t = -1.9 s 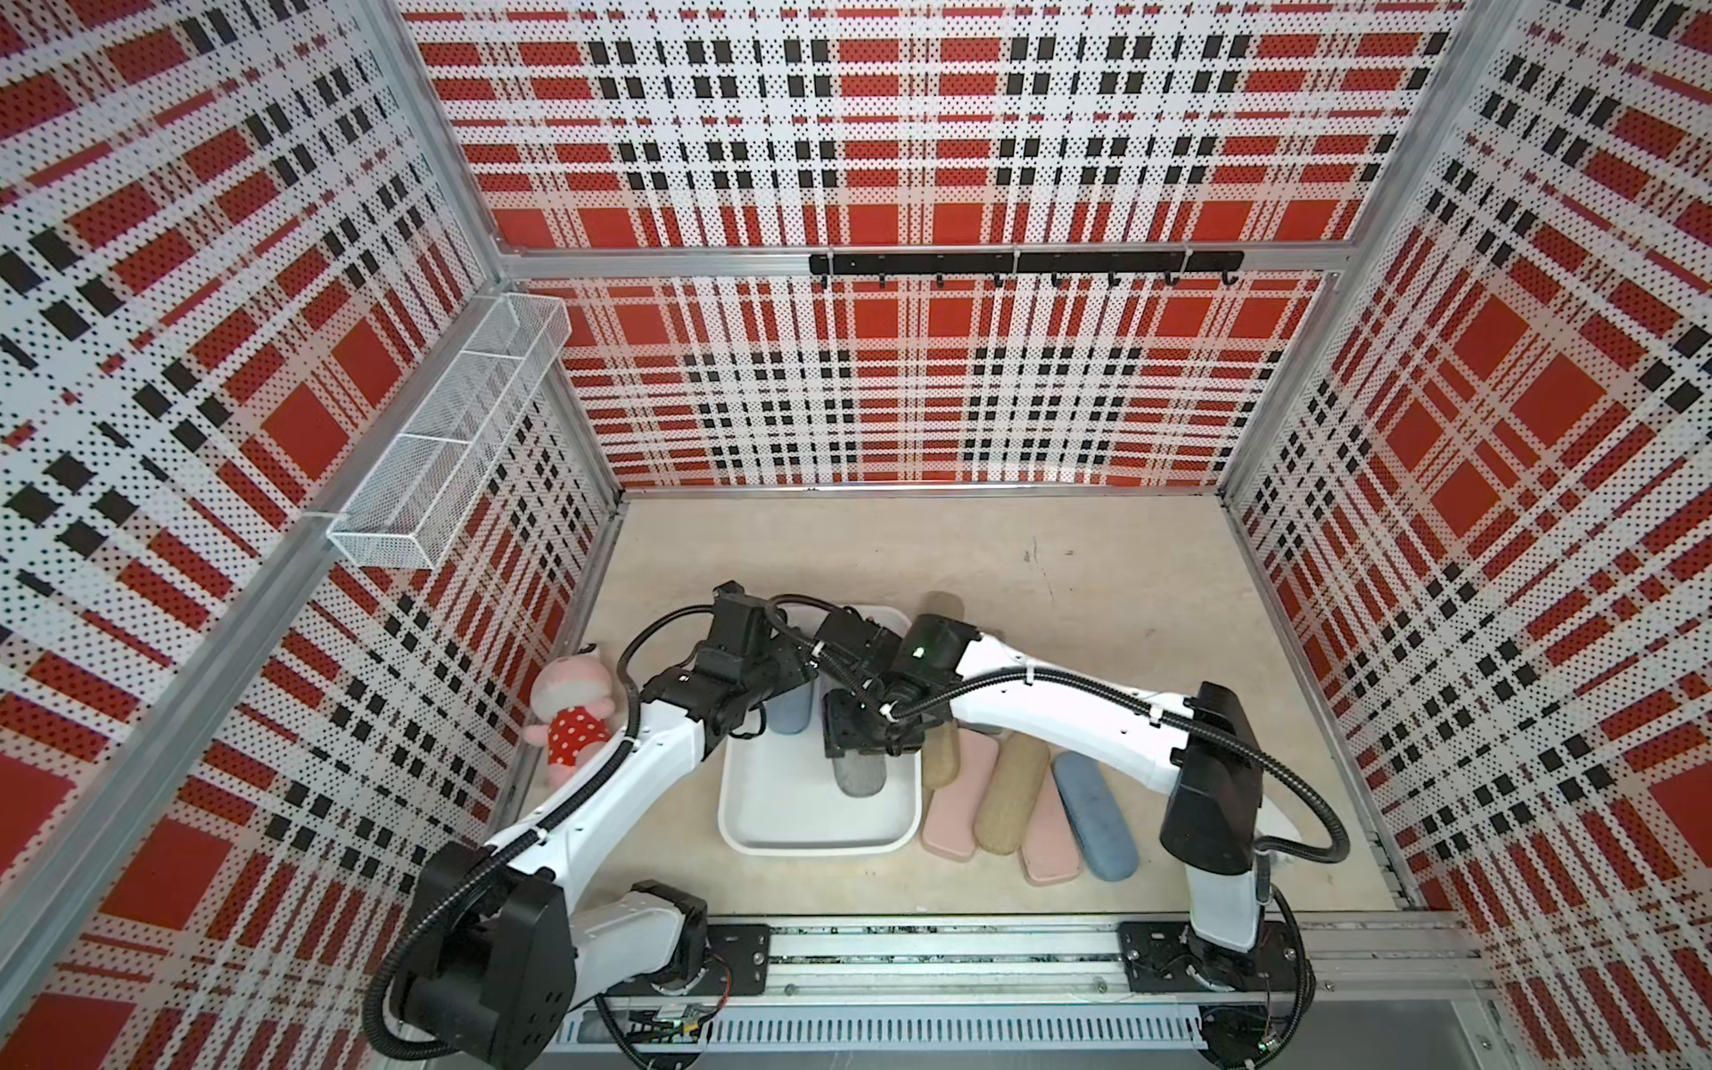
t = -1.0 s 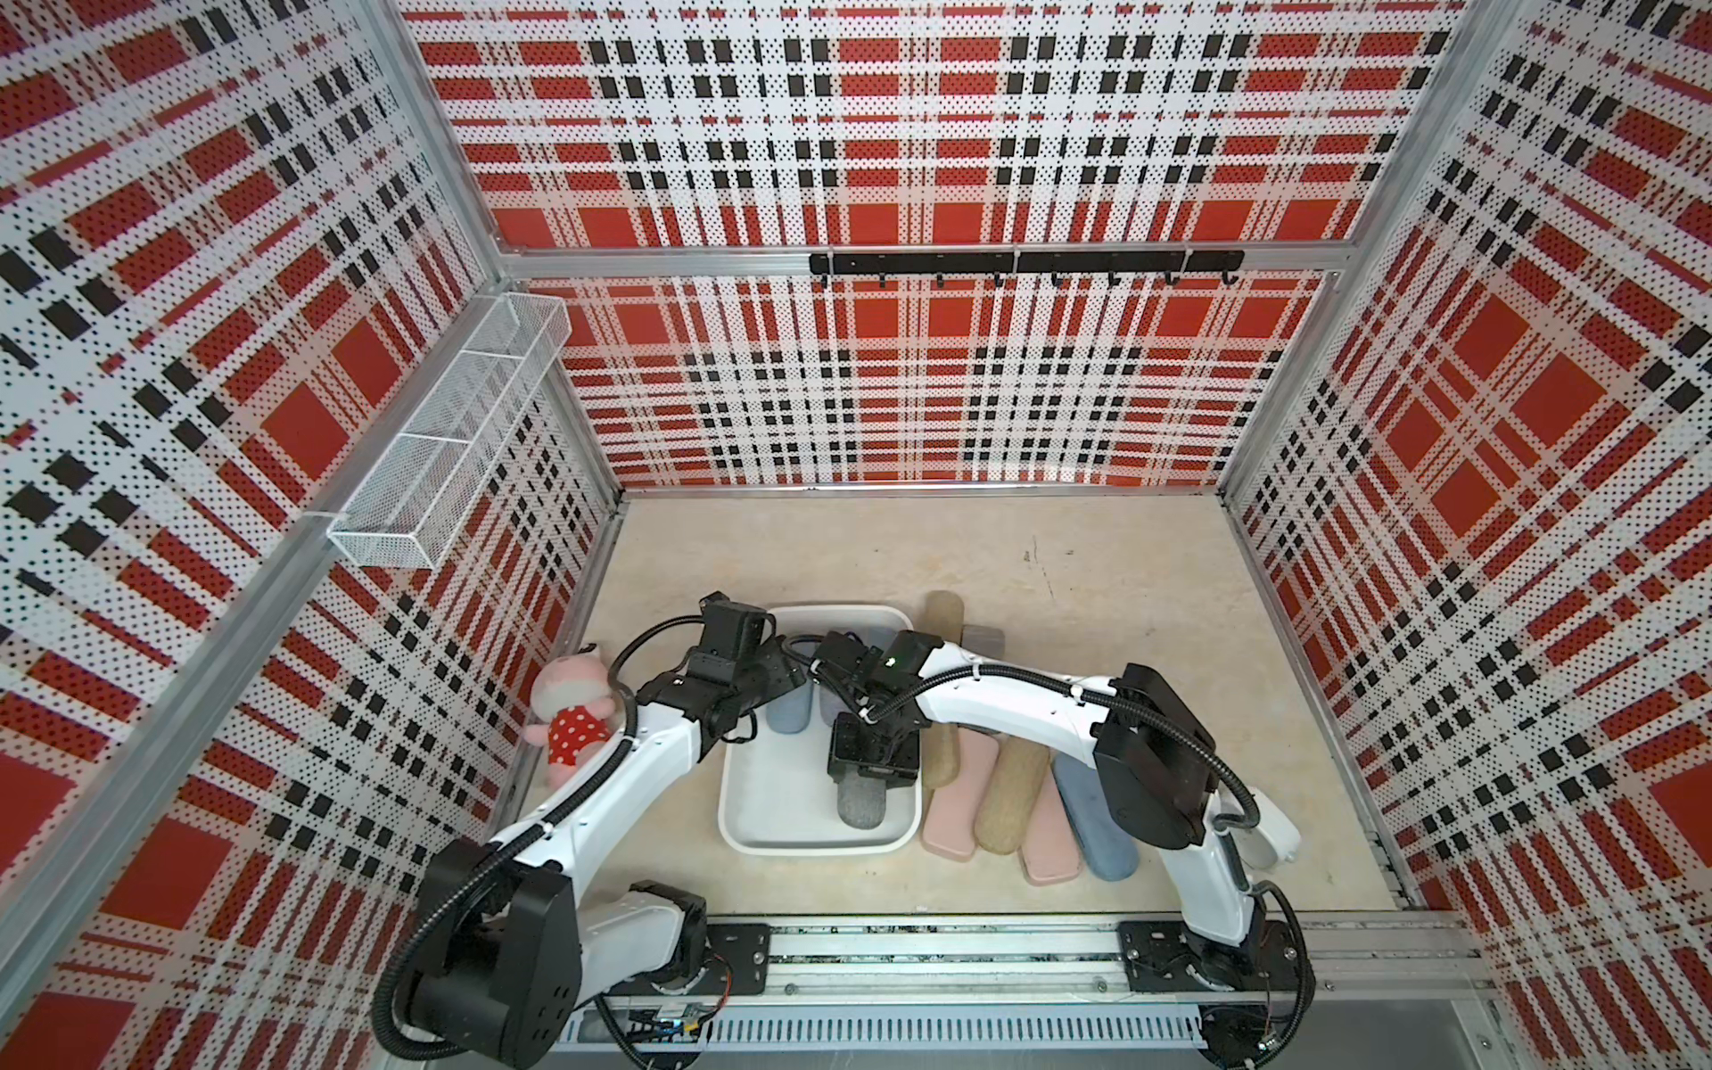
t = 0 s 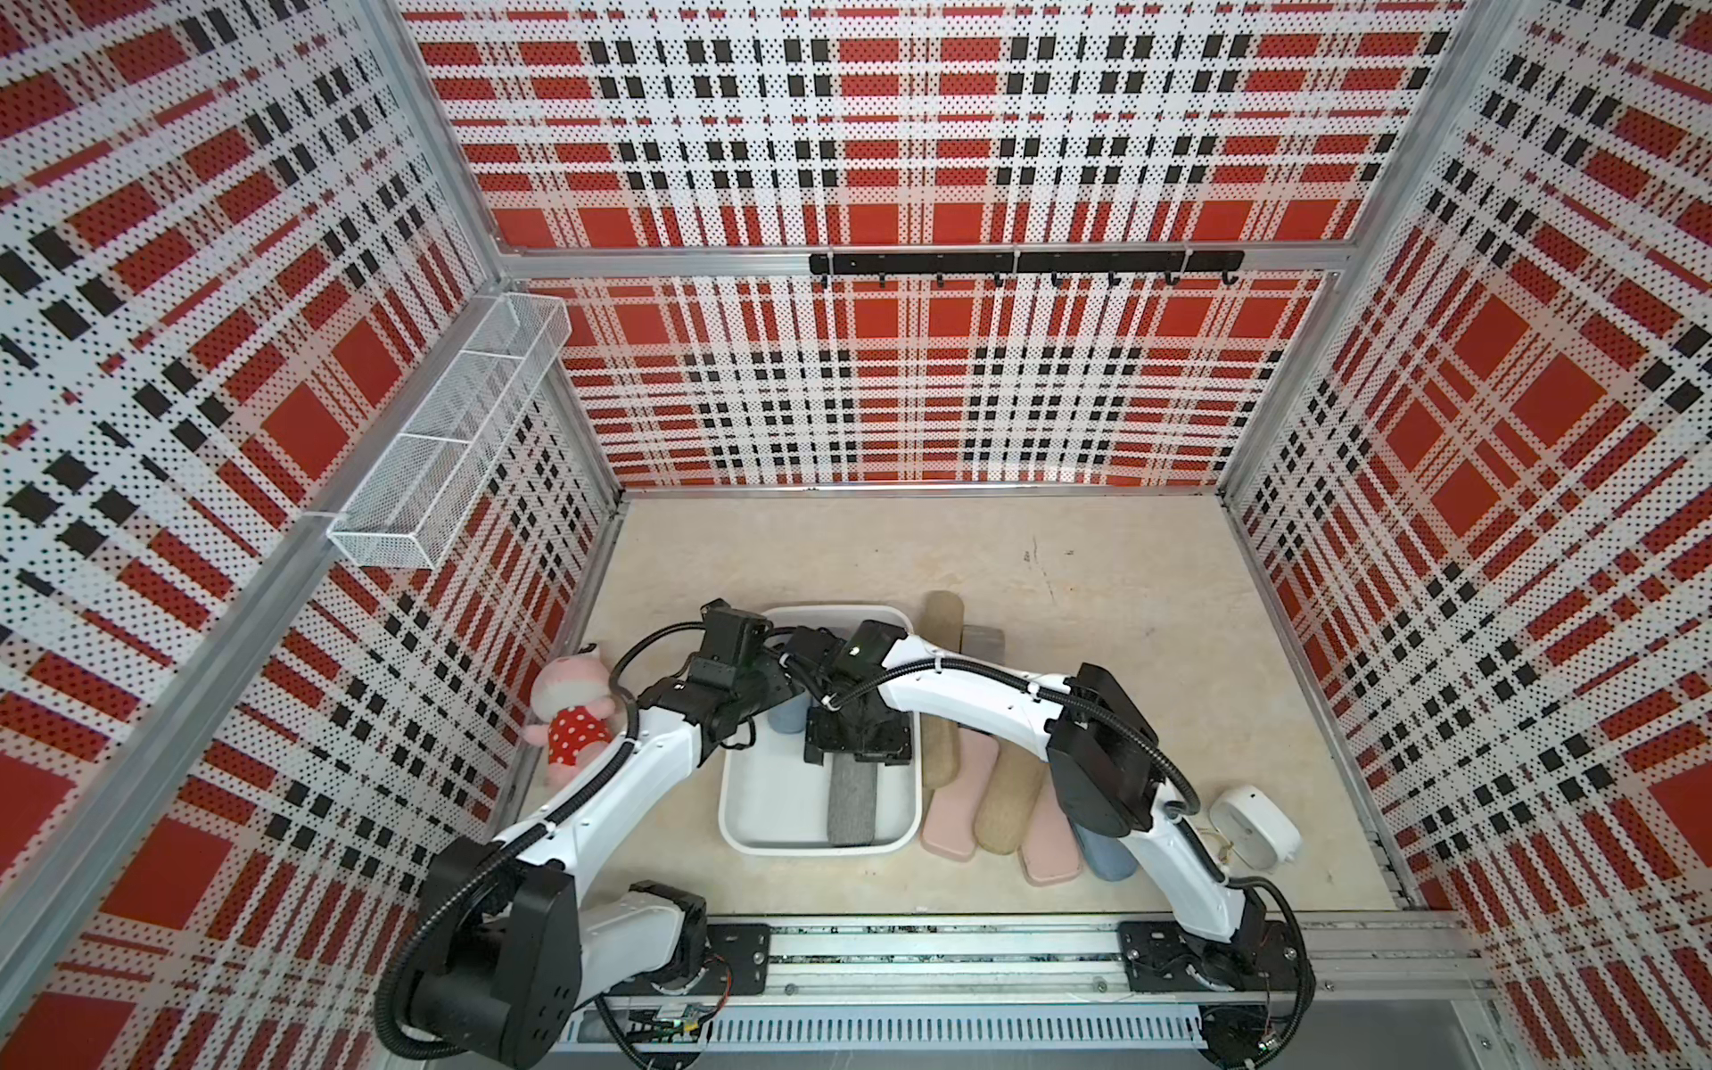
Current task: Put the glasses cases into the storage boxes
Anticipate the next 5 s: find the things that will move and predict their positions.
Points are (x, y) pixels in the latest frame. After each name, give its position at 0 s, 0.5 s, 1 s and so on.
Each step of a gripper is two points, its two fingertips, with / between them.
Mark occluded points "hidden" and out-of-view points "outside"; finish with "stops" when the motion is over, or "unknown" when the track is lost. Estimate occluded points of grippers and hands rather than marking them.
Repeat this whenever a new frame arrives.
tan glasses case: (1011, 792) (1011, 792) (1011, 792) (1011, 792) (1011, 792) (1011, 792) (1007, 792) (1003, 786) (899, 690) (795, 765) (807, 774)
robot's left gripper: (746, 690)/(793, 668) (739, 692)/(787, 670) (738, 693)/(785, 671) (822, 631)/(880, 618) (1002, 724)/(1071, 752) (1002, 749)/(1070, 787) (984, 778)/(1037, 815) (988, 777)/(1028, 804) (880, 688)/(928, 691) (770, 766)/(816, 763) (786, 790)/(831, 790)
robot's right gripper: (822, 762)/(884, 763) (842, 773)/(889, 770) (844, 771)/(901, 765) (904, 699)/(972, 698) (1109, 680)/(1176, 715) (1139, 698)/(1203, 739) (1132, 695)/(1195, 735) (1133, 694)/(1195, 732) (1126, 680)/(1187, 714) (1100, 682)/(1160, 712) (1099, 679)/(1158, 710)

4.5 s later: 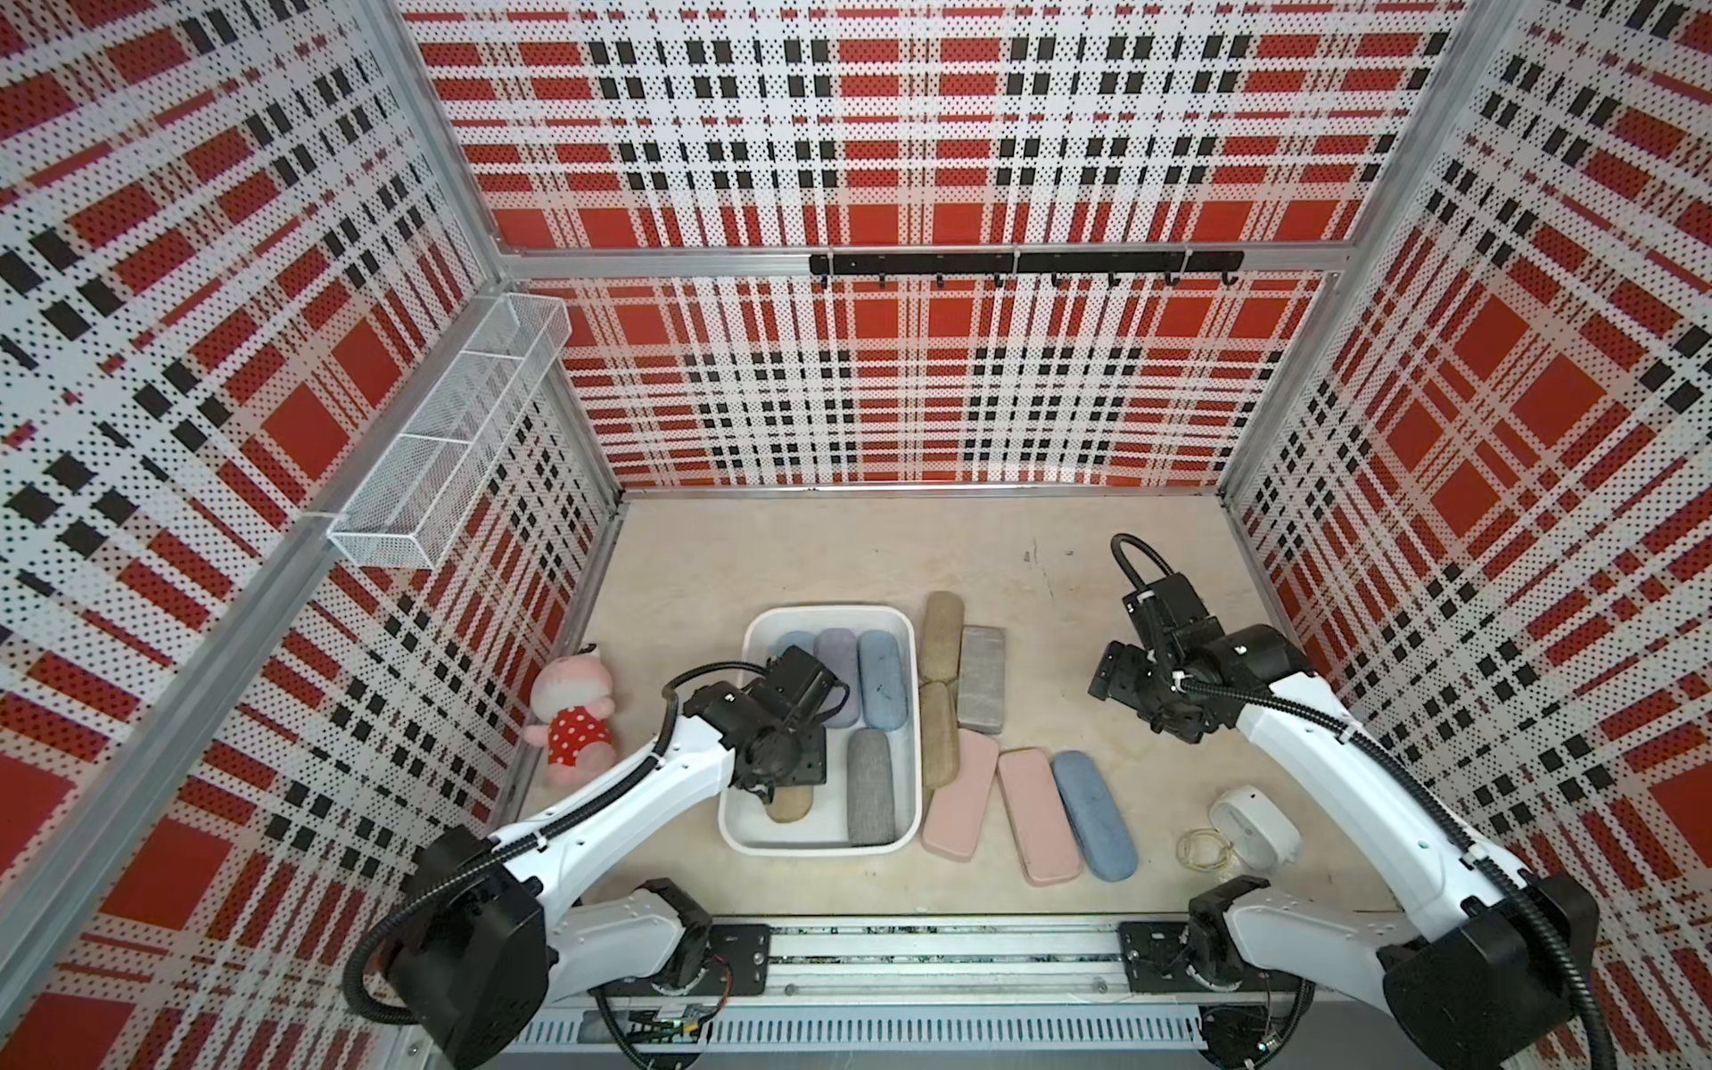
tan glasses case: (795, 765) (807, 774) (819, 784) stops
blue glasses case: (1094, 813) (1094, 813) (1094, 813) (1094, 813) (1094, 813) (1094, 813) (1094, 813) (1094, 815) (1098, 820) (1102, 823) (1026, 787)
robot's left gripper: (770, 766)/(816, 763) (786, 790)/(831, 790) (796, 794)/(851, 796) (808, 788)/(853, 786) (802, 782)/(856, 781) (783, 664)/(842, 649) (750, 640)/(812, 613) (753, 663)/(811, 638) (755, 669)/(812, 644) stops
robot's right gripper: (1100, 682)/(1160, 712) (1099, 679)/(1158, 710) (1098, 679)/(1157, 709) (1084, 671)/(1144, 700) (1073, 668)/(1135, 695) (1041, 702)/(1110, 719) (1060, 793)/(1131, 808) (1055, 796)/(1124, 812) (1071, 793)/(1137, 813) (1074, 804)/(1135, 821) (1080, 785)/(1129, 799)

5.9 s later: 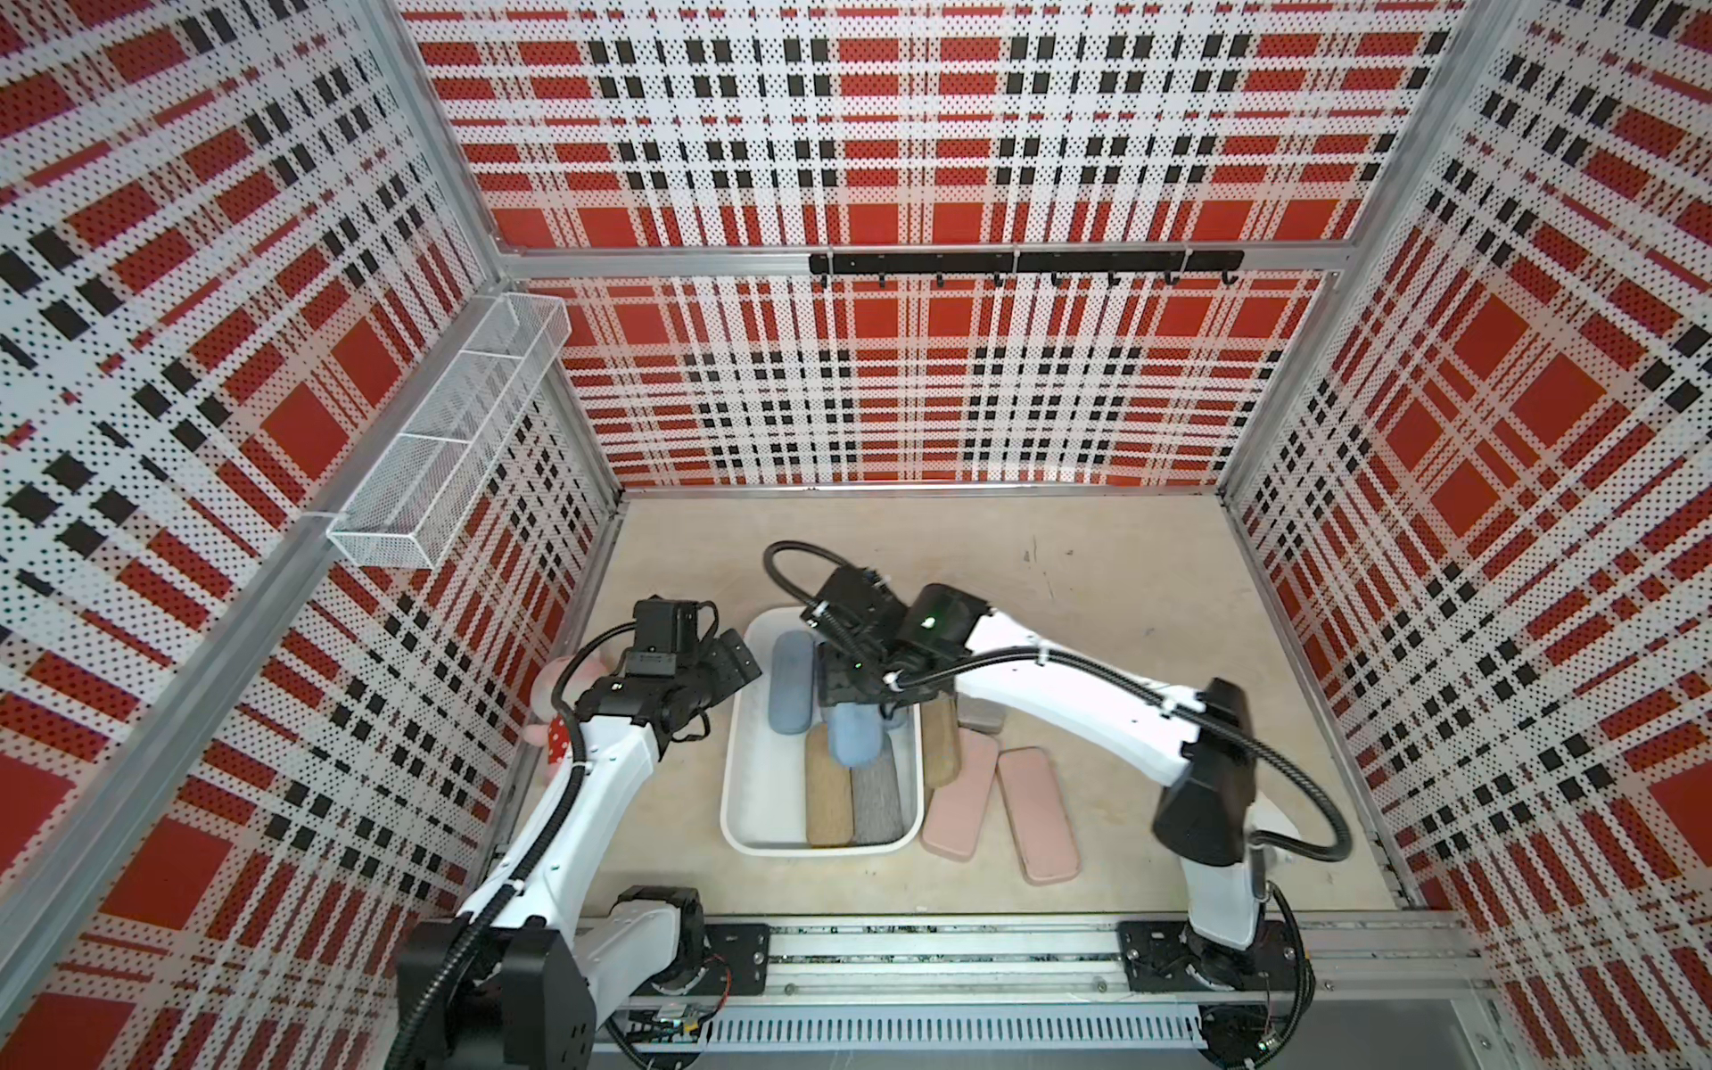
blue glasses case: (853, 704) (786, 746) (777, 782) stops
rectangular gray glasses case: (982, 677) (982, 677) (982, 677) (982, 677) (982, 677) (982, 677) (982, 677) (986, 677) (992, 677) (992, 647) (910, 655)
robot's left gripper: (698, 691)/(749, 656) (677, 701)/(726, 662) (677, 700)/(726, 661) (682, 699)/(731, 662) (757, 666)/(811, 644) (786, 660)/(842, 644) (783, 659)/(840, 642) (786, 660)/(842, 642) (787, 663)/(843, 646) (782, 664)/(838, 646) (723, 653)/(775, 624)
robot's right gripper: (824, 684)/(874, 682) (756, 733)/(803, 734) (744, 762)/(794, 765) (740, 760)/(795, 763) (864, 634)/(925, 643) (959, 665)/(1026, 675) (958, 681)/(1019, 686) (958, 687)/(1015, 692) (971, 693)/(1016, 697) (983, 676)/(1030, 679) (847, 638)/(899, 638)

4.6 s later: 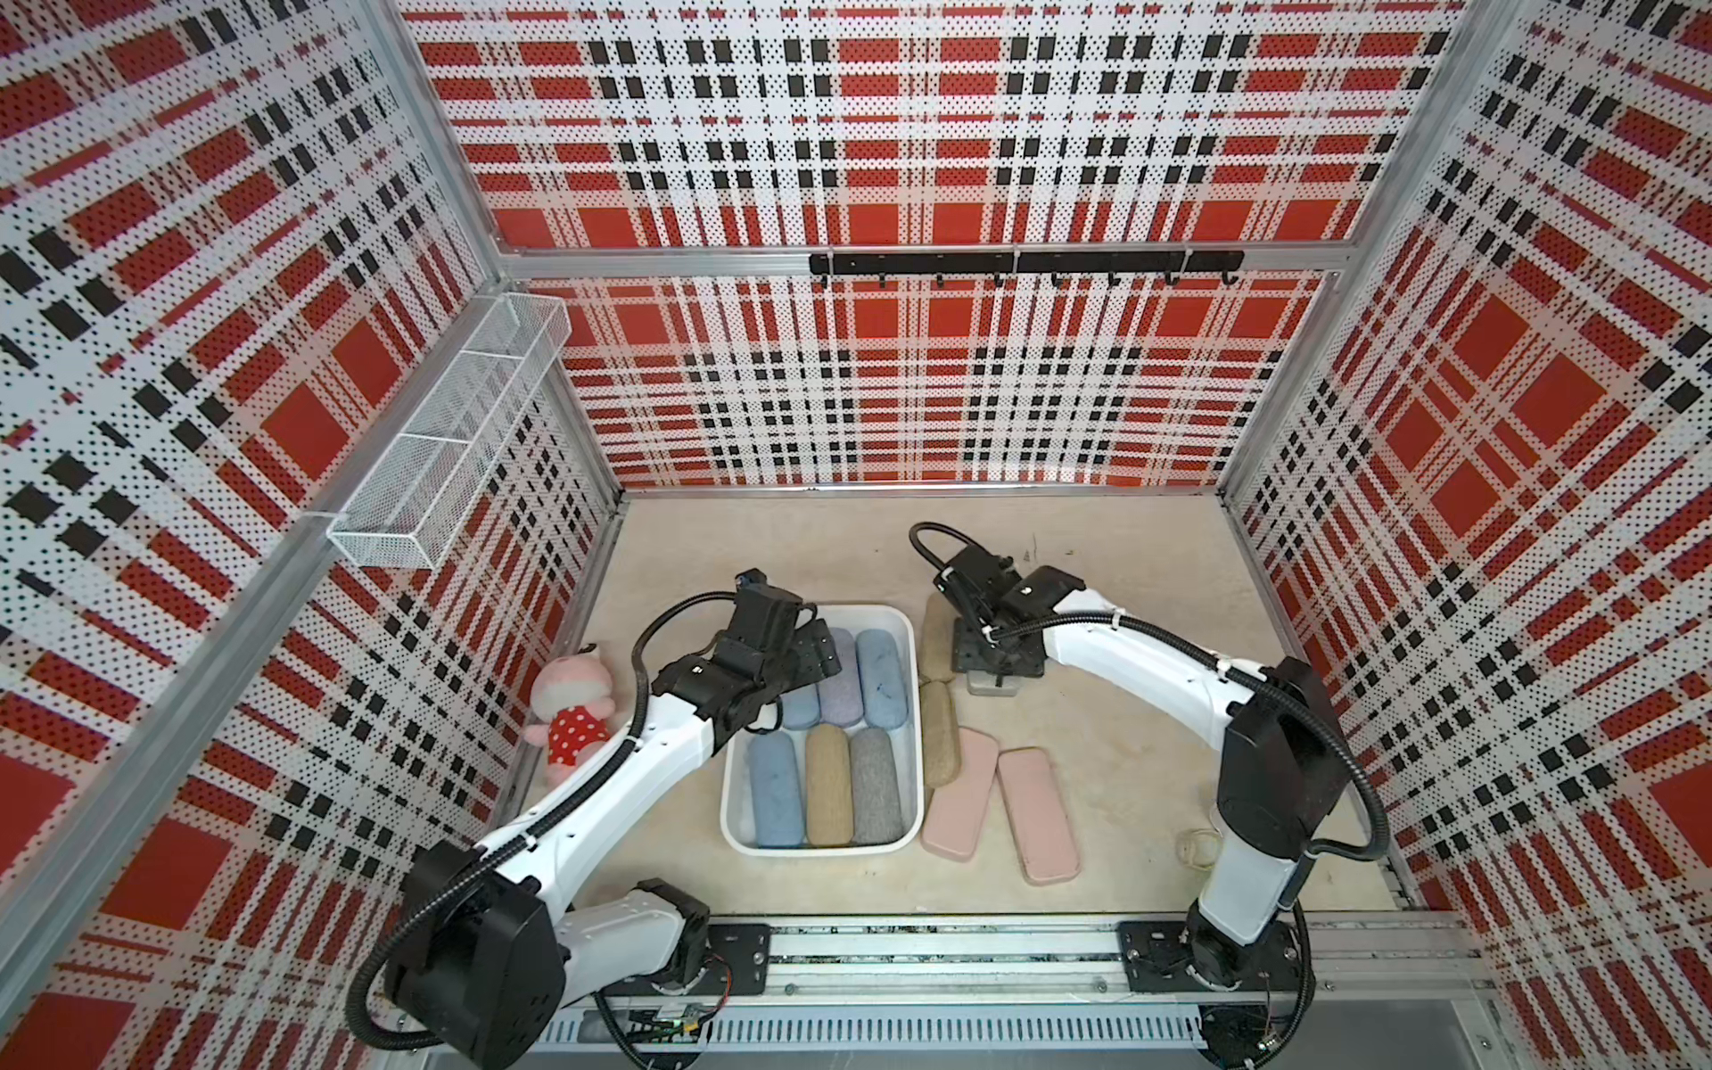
rectangular gray glasses case: (992, 639) (889, 658) (861, 671) (877, 674) stops
robot's left gripper: (775, 661)/(830, 642) (719, 651)/(771, 623) (718, 666)/(771, 638) (719, 677)/(772, 650) (721, 678)/(772, 652) (736, 676)/(792, 652) (837, 609)/(903, 598) (939, 597)/(997, 599) (928, 600)/(982, 599) (935, 607)/(987, 610) (957, 620)/(1010, 626)
robot's right gripper: (964, 656)/(1013, 659) (834, 650)/(885, 649) (837, 689)/(885, 689) (852, 688)/(899, 689) (851, 685)/(906, 687) (847, 664)/(912, 668) (969, 646)/(1042, 664) (1083, 651)/(1152, 687) (1092, 679)/(1159, 716) stops

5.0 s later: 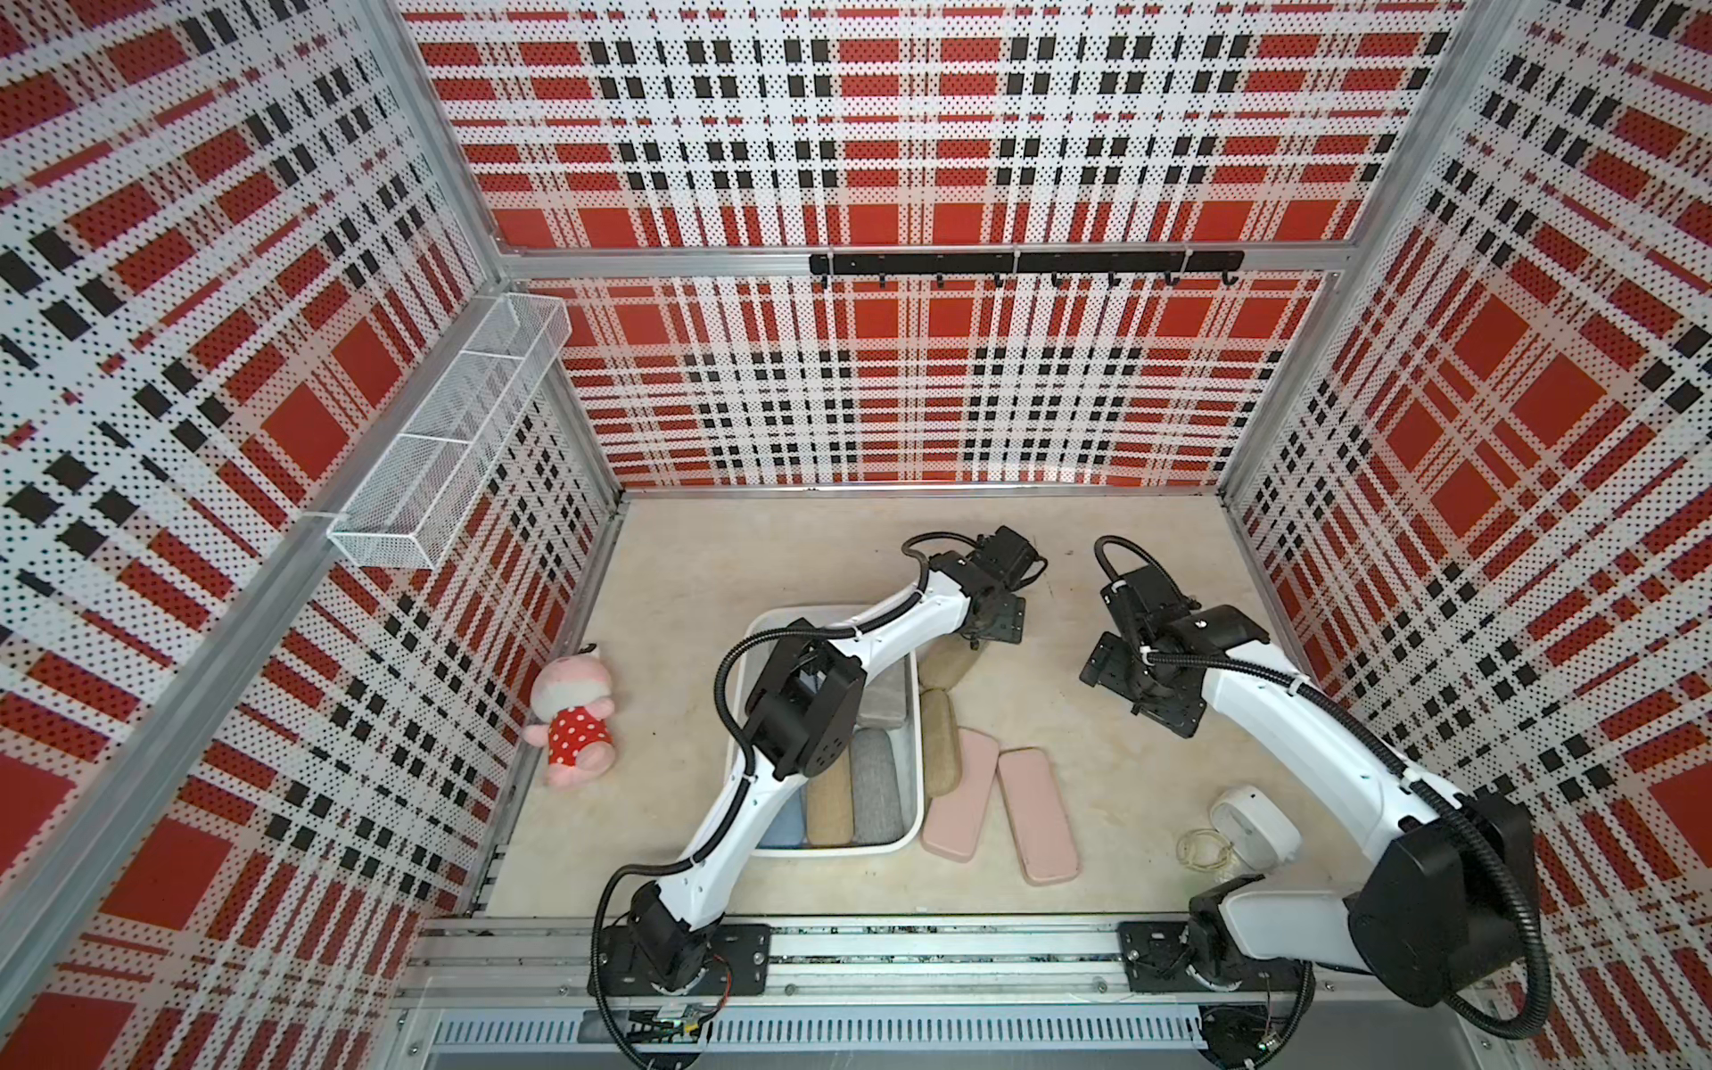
tan glasses case: (960, 650) (958, 648) (958, 649) (960, 650) (967, 648) (976, 625) (875, 613) (813, 635) (825, 656) stops
robot's left gripper: (957, 620)/(1010, 626) (935, 619)/(992, 628) (937, 629)/(991, 644) (941, 641)/(990, 656) (951, 647)/(991, 661) (966, 628)/(1004, 637) (830, 561)/(877, 552) (792, 653)/(833, 645) (814, 662)/(854, 656) (810, 663)/(860, 658) (811, 611)/(866, 602)
robot's right gripper: (1100, 675)/(1166, 712) (1104, 674)/(1171, 712) (1106, 669)/(1173, 706) (1108, 669)/(1171, 704) (1110, 652)/(1170, 687) (1118, 652)/(1179, 688) (1111, 643)/(1172, 676) (1073, 649)/(1134, 676) (1055, 654)/(1115, 681) (1046, 662)/(1108, 689) (1043, 647)/(1117, 673)

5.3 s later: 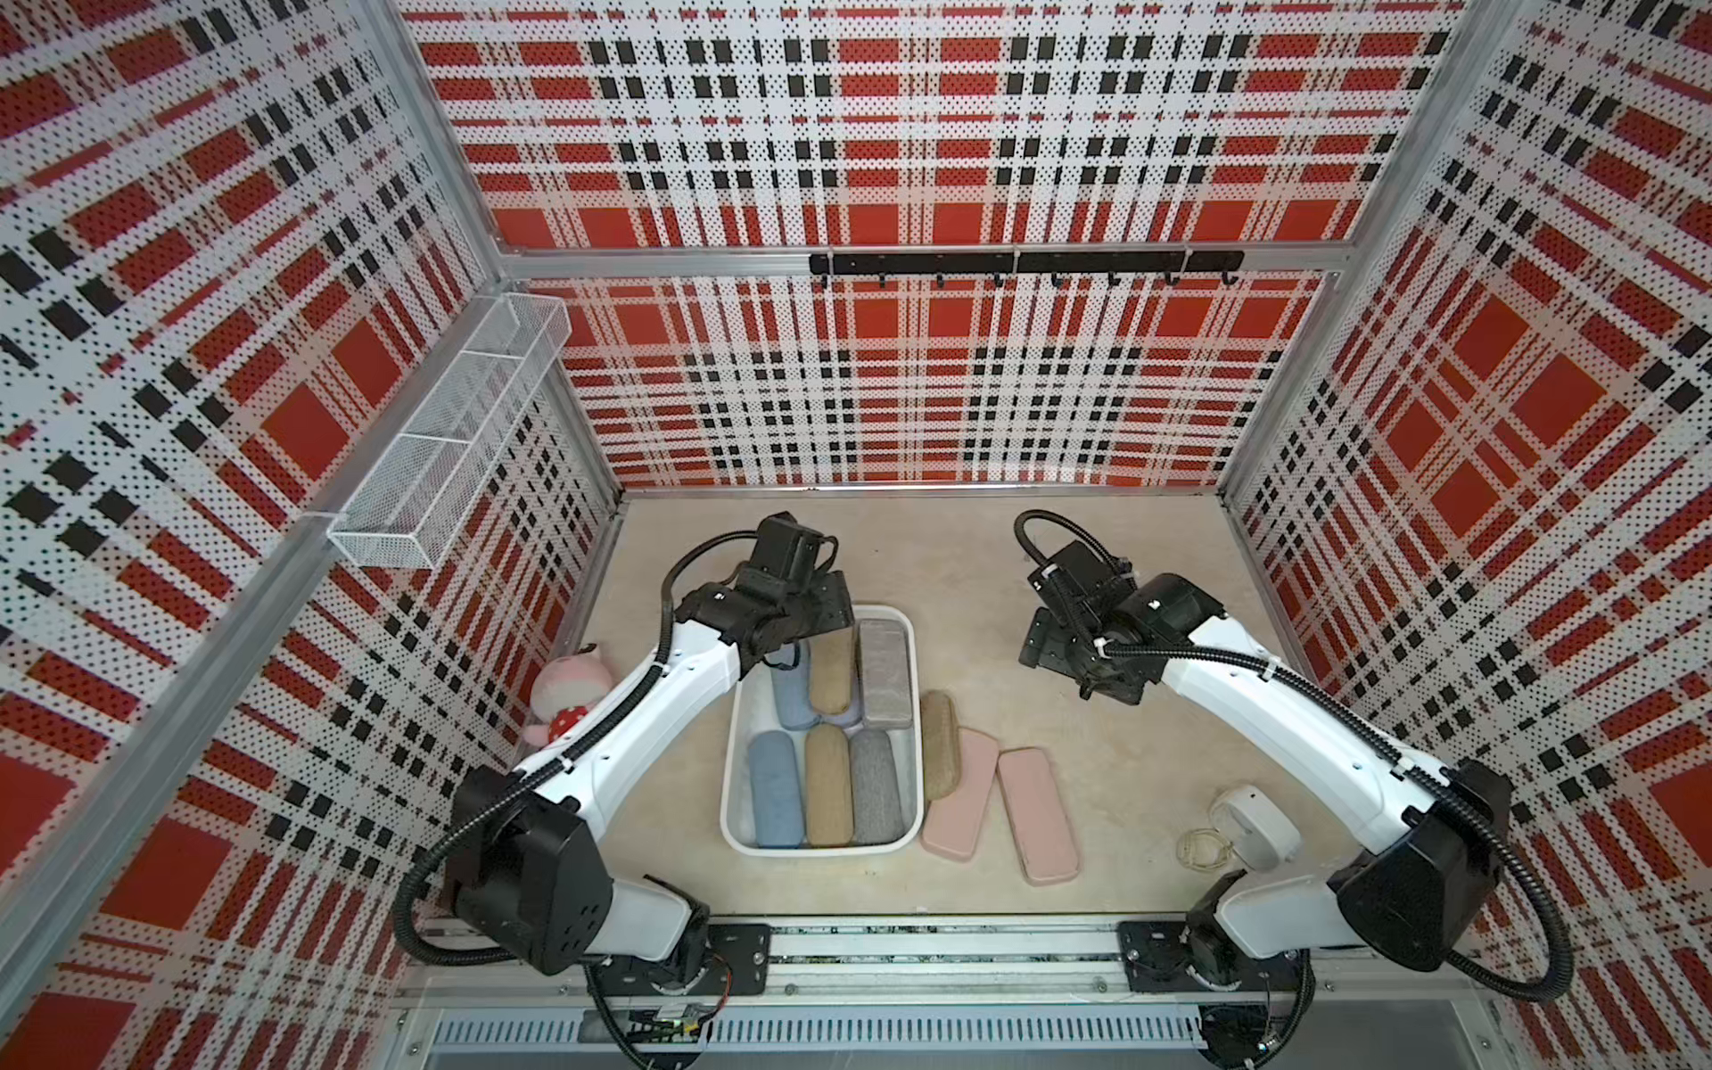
tan glasses case: (939, 741) (939, 741) (939, 741) (939, 741) (940, 741) (943, 740) (949, 720) (877, 671) (785, 662) stops
robot's left gripper: (807, 611)/(851, 599) (934, 669)/(990, 673) (951, 706)/(1007, 717) (897, 677)/(954, 678) (767, 684)/(821, 667) (752, 690)/(803, 672) (753, 687)/(805, 668) (721, 673)/(769, 646) (707, 670)/(753, 639) (707, 679)/(753, 650) (709, 689)/(754, 661)
robot's right gripper: (1036, 650)/(1104, 675) (1037, 674)/(1095, 699) (1056, 686)/(1112, 714) (974, 720)/(1016, 739) (927, 743)/(959, 757) (931, 747)/(950, 756) (951, 730)/(970, 737) (886, 654)/(905, 659) (773, 666)/(791, 671) (759, 664)/(782, 672) (771, 660)/(805, 669)

